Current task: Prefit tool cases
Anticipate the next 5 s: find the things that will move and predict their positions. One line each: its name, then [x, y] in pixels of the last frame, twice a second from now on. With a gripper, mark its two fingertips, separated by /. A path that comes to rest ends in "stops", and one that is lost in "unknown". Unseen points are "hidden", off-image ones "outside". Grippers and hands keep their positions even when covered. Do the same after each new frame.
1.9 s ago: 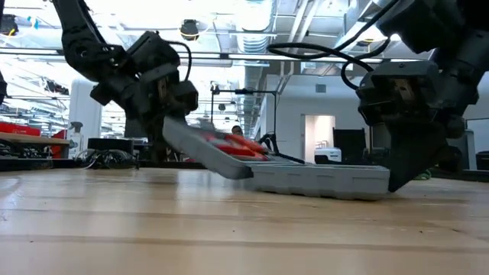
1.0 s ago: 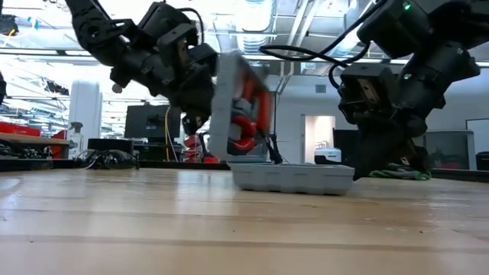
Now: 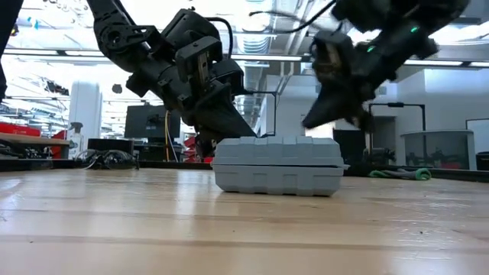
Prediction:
grey plastic tool case: [279, 166] [275, 165] [263, 166] [234, 166] [222, 164] [212, 163] [229, 165] [233, 163] [241, 163] [254, 164] [255, 163]
left gripper: [261, 141]/[254, 142] [252, 111]/[247, 113] [245, 120]/[240, 121] [212, 136]/[205, 137] [218, 141]/[212, 141] [157, 137]/[151, 137] [164, 139]/[158, 139] [162, 132]/[156, 133] [160, 136]/[154, 137] [171, 105]/[165, 106] [169, 49]/[164, 51]
right gripper: [303, 125]/[307, 128] [295, 126]/[299, 129] [296, 134]/[301, 136] [301, 148]/[306, 150] [314, 161]/[319, 160] [291, 108]/[296, 112] [276, 133]/[281, 135] [295, 126]/[301, 130] [292, 117]/[297, 121] [291, 87]/[295, 90] [303, 24]/[305, 28]

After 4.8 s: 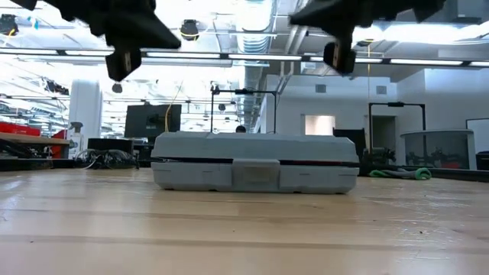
left gripper: [181, 44]/[176, 46] [150, 56]/[147, 59] [125, 69]/[124, 74] [123, 80]/[122, 85] [117, 68]/[116, 72] [112, 57]/[110, 60] [127, 61]/[125, 65] [133, 69]/[131, 74] stops
right gripper: [289, 18]/[291, 22] [324, 32]/[325, 37] [356, 38]/[355, 43] [368, 19]/[370, 23] [379, 37]/[380, 41] [390, 55]/[391, 60] stops

